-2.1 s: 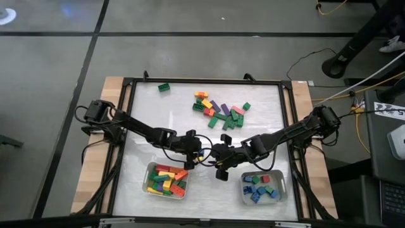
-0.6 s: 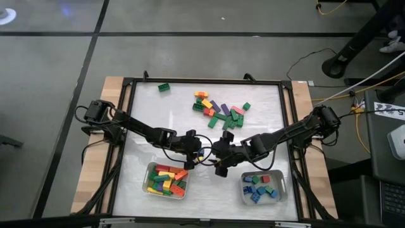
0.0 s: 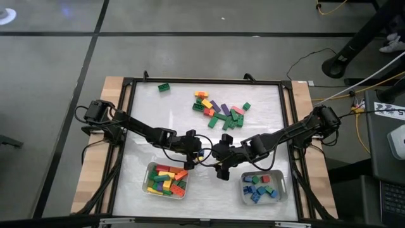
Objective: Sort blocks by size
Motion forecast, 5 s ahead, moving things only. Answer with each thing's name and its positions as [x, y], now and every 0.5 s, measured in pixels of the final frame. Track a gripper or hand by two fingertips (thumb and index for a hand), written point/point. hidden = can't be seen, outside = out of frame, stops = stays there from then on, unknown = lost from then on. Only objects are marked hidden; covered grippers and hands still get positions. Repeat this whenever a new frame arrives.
small blue block: [201, 153] [202, 152] [203, 151] [210, 152] [210, 156] [210, 158] [211, 158] [210, 159] [209, 160] [208, 161] [207, 161]
robot's left gripper: [204, 152]/[203, 155] [203, 152]/[203, 155] [206, 151]/[206, 154] [214, 153]/[214, 157] [214, 157]/[214, 161] [215, 159]/[214, 163] [215, 159]/[214, 163] [214, 160]/[214, 163] [214, 159]/[214, 163] [214, 160]/[213, 163] [214, 161]/[213, 166]
robot's right gripper: [210, 165]/[212, 151] [210, 165]/[212, 152] [224, 170]/[224, 156] [235, 151]/[237, 137] [218, 157]/[219, 143] [211, 164]/[212, 150] [211, 161]/[212, 152] [211, 161]/[211, 157] [211, 161]/[211, 155] [209, 161]/[209, 155] [209, 161]/[209, 158]

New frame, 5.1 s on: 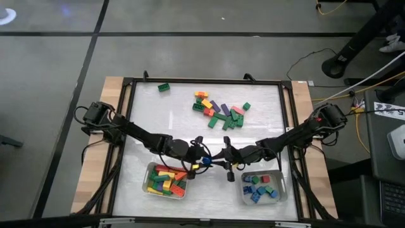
small blue block: [206, 161] [207, 163] [207, 163] [207, 163] [208, 164] [208, 165] [209, 166] [213, 167] [234, 172] [247, 186] [249, 187]
robot's left gripper: [214, 160]/[213, 166] [214, 160]/[213, 167] [201, 154]/[200, 162] [198, 152]/[196, 160] [198, 152]/[196, 160] [198, 152]/[196, 160] [198, 149]/[197, 157] [194, 129]/[195, 136] [188, 100]/[191, 106] [200, 99]/[202, 105] [204, 93]/[206, 98]
robot's right gripper: [209, 160]/[209, 158] [209, 158]/[209, 157] [210, 166]/[209, 157] [209, 166]/[207, 155] [207, 171]/[204, 160] [209, 168]/[206, 158] [206, 169]/[204, 159] [208, 171]/[206, 166] [231, 176]/[228, 171] [252, 192]/[249, 186] [253, 190]/[251, 179]

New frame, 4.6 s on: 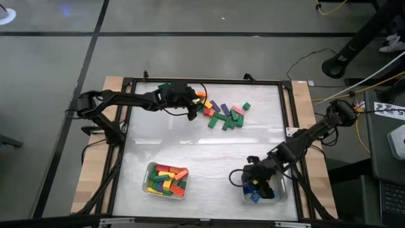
long orange block: [201, 96] [201, 96] [201, 96] [201, 96] [202, 96] [202, 96] [199, 101] [191, 128] [180, 178] [180, 191] [179, 191]
human hand: outside [177, 226]/[174, 224] [170, 222]/[173, 215] [170, 220]/[174, 213] [171, 218]/[175, 211] [171, 217]/[176, 210] outside outside outside outside outside
robot's left gripper: [201, 98]/[203, 103] [205, 91]/[207, 97] [202, 87]/[203, 93] [202, 90]/[202, 96] [202, 91]/[203, 96] [203, 92]/[203, 97] [207, 84]/[207, 87] [184, 133]/[184, 135] [174, 177]/[173, 181] [174, 179]/[174, 184] [175, 177]/[174, 186]
robot's right gripper: [250, 190]/[248, 183] [253, 190]/[251, 179] [253, 190]/[250, 179] [251, 188]/[249, 177] [251, 188]/[249, 177] [251, 187]/[248, 176] [244, 177]/[243, 166] [236, 147]/[238, 137] [235, 135]/[238, 125] stops

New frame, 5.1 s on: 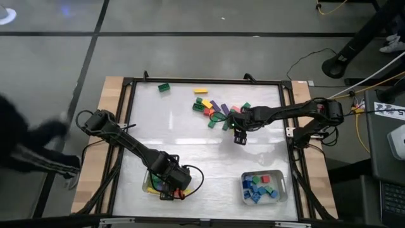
long orange block: [178, 191] [178, 190] [178, 189] [179, 185] stops
long green block: [213, 122] [213, 122] [213, 122] [213, 122] [213, 122] [213, 122] hidden hidden hidden hidden [202, 141]
robot's left gripper: [176, 177]/[174, 186] [176, 177]/[174, 186] [177, 176]/[175, 185] [179, 172]/[177, 181] [191, 157]/[188, 166] [211, 142]/[207, 151] [218, 124]/[219, 132] [213, 118]/[217, 124] [210, 120]/[215, 125] [211, 125]/[214, 128] [197, 140]/[198, 144]
robot's right gripper: [237, 132]/[239, 123] [239, 127]/[242, 118] [238, 127]/[240, 121] [239, 131]/[241, 126] [242, 137]/[243, 132] [253, 171]/[252, 165] [260, 190]/[259, 183] [259, 191]/[258, 180] [261, 189]/[260, 178] [257, 166]/[257, 155] [243, 136]/[246, 126]

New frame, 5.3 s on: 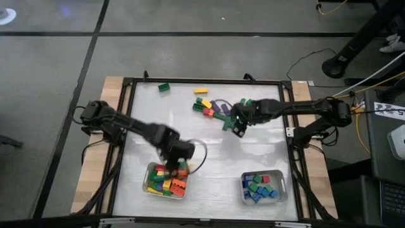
long green block: [182, 165] hidden [178, 189] stops
long green block: [234, 115] hidden hidden hidden hidden hidden [209, 144] [207, 150] [204, 157] [202, 157] hidden
small green block: [232, 125] [232, 125] [232, 125] [232, 126] [232, 128] [231, 134] [230, 136] hidden hidden hidden hidden
robot's left gripper: [176, 161]/[176, 166] [171, 176]/[171, 183] [170, 175]/[170, 185] [170, 175]/[170, 185] [171, 175]/[170, 185] [178, 166]/[177, 176] [193, 150]/[193, 159] [203, 149]/[201, 158] [203, 151]/[201, 161] [201, 153]/[200, 157] [196, 160]/[195, 164]
robot's right gripper: [238, 124]/[243, 117] [234, 112]/[240, 107] [233, 117]/[240, 112] [231, 118]/[237, 113] [232, 121]/[238, 116] [231, 124]/[234, 121] [215, 138]/[218, 135] [207, 158]/[207, 154] [205, 162]/[204, 158] stops

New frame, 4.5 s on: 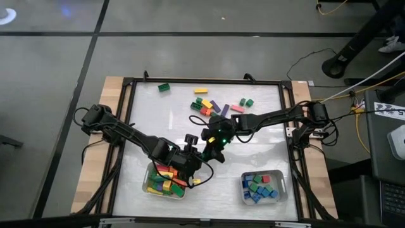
long green block: [202, 157] hidden hidden hidden hidden hidden hidden hidden hidden [155, 177] [155, 177]
long green block: hidden hidden hidden hidden hidden hidden hidden [207, 147] [198, 152] [196, 157] [196, 158]
robot's left gripper: [201, 153]/[200, 157] [196, 160]/[195, 164] [169, 175]/[168, 179] [162, 185]/[162, 192] [163, 184]/[164, 193] [165, 185]/[165, 194] [172, 182]/[171, 191] [186, 164]/[186, 172] [191, 151]/[191, 159] [195, 154]/[194, 162] [195, 158]/[194, 161]
robot's right gripper: [203, 162]/[202, 157] [203, 163]/[202, 157] [205, 151]/[205, 142] [217, 141]/[215, 131] [219, 139]/[215, 131] [221, 137]/[217, 131] [220, 139]/[219, 135] [207, 149]/[205, 145] [198, 157]/[196, 153] [198, 161]/[195, 156] [197, 163]/[194, 159]

